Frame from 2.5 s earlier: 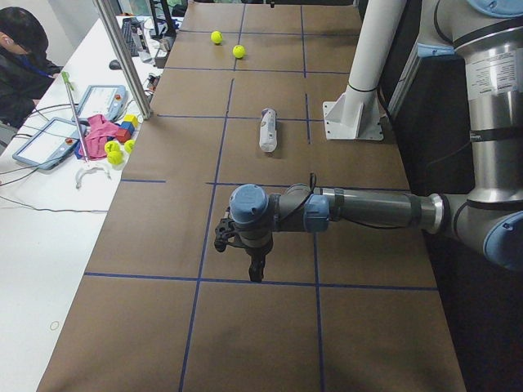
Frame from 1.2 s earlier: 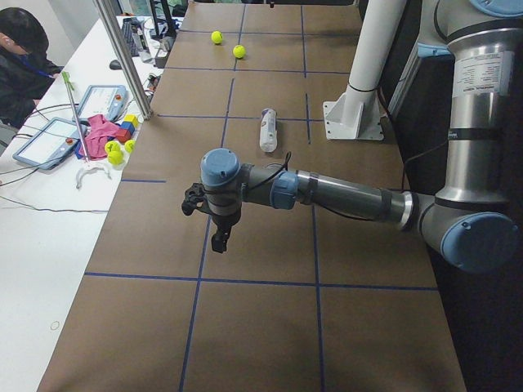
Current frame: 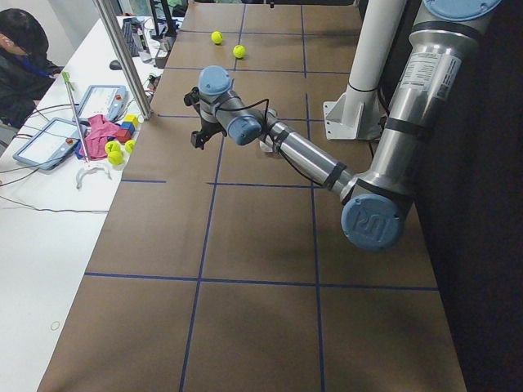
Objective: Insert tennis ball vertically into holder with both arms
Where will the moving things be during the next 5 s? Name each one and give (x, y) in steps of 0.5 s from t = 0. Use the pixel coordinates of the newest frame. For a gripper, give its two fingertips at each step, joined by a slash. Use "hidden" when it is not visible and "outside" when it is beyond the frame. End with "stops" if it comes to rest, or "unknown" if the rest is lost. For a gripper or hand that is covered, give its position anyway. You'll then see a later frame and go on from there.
robot's left gripper: (202, 149)/(223, 137) (223, 113)/(242, 104) (252, 104)/(270, 98) (258, 99)/(277, 99) (260, 106)/(279, 108) (259, 107)/(277, 110) (260, 111)/(278, 113) (260, 115)/(277, 117) (259, 120)/(276, 122) (258, 122)/(275, 124) (259, 124)/(274, 126)

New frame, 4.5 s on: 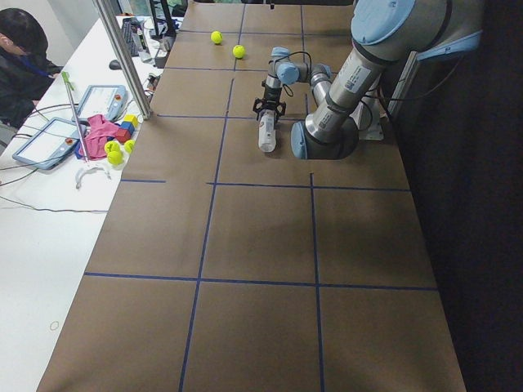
clear tennis ball can: (267, 131) (267, 131) (266, 126) (264, 118) (263, 111) (261, 98) (260, 86) (255, 82) (248, 88) (244, 95) (245, 98)
robot's left gripper: (258, 122)/(275, 124) (259, 124)/(274, 126) (260, 125)/(273, 126) (261, 123)/(272, 124) (256, 100)/(268, 102) (251, 75)/(262, 75) (248, 63)/(260, 61) (247, 62)/(259, 59) (239, 75)/(251, 72) (238, 84)/(250, 81) (238, 89)/(251, 86)

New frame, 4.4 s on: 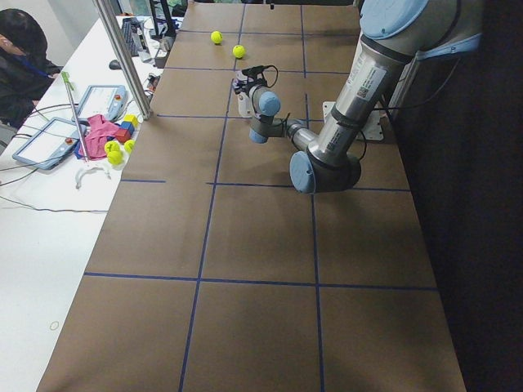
robot's right gripper: (273, 11)/(270, 5) (273, 11)/(270, 5) (273, 11)/(270, 5) (272, 11)/(270, 5) (271, 11)/(269, 5) (264, 12)/(261, 6) (255, 25)/(252, 18) (250, 39)/(247, 31) (243, 50)/(240, 41) (241, 56)/(237, 47) (241, 58)/(237, 50)

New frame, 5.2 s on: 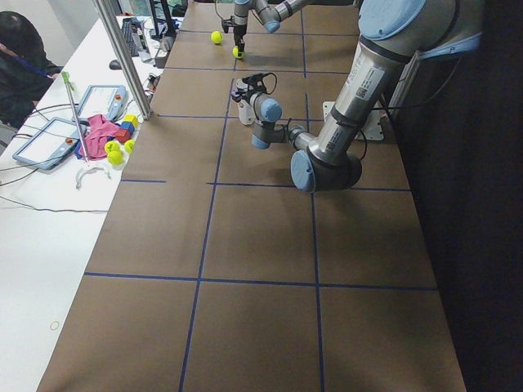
yellow tennis ball: (239, 51) (240, 50) (242, 48) (243, 49) (243, 57) (243, 65) (244, 71) (244, 73) (245, 98) (246, 118) (246, 118)
robot's right gripper: (240, 58)/(237, 52) (237, 55)/(236, 49) (238, 53)/(238, 48) (246, 56)/(248, 51) (240, 66)/(244, 61) (240, 76)/(245, 69) (241, 79)/(246, 72) (242, 80)/(247, 73) (242, 81)/(248, 71) (243, 81)/(249, 71) (244, 77)/(248, 66)

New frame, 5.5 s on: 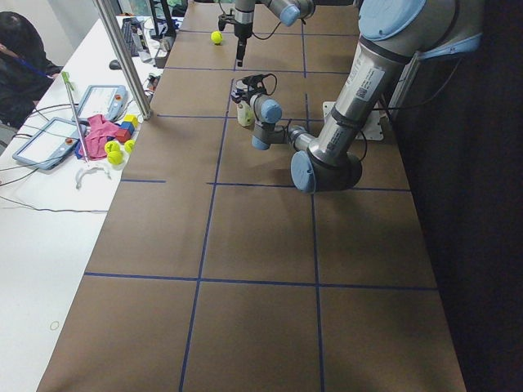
robot's right gripper: (240, 65)/(242, 55) (237, 53)/(237, 43) (233, 36)/(230, 26) (224, 37)/(220, 28) (221, 36)/(216, 28) (222, 36)/(216, 28) (223, 39)/(217, 30) (222, 42)/(215, 32) (222, 44)/(216, 34) (220, 43)/(216, 35) (215, 41)/(212, 35)

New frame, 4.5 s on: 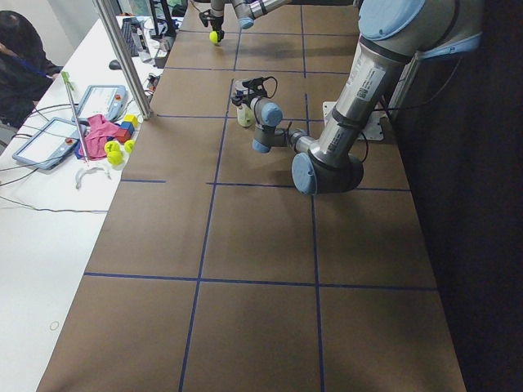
yellow tennis ball: (215, 37) (214, 36) (214, 36) (220, 42) (230, 52) (241, 62) (239, 68) (240, 72) (242, 75) (245, 83) (245, 105)
robot's right gripper: (220, 43)/(215, 35) (215, 41)/(212, 35) (215, 41)/(214, 36) (236, 52)/(237, 47) (252, 61)/(254, 55) (243, 70)/(247, 63) (239, 77)/(244, 70) (241, 79)/(246, 72) (246, 83)/(250, 76) stops

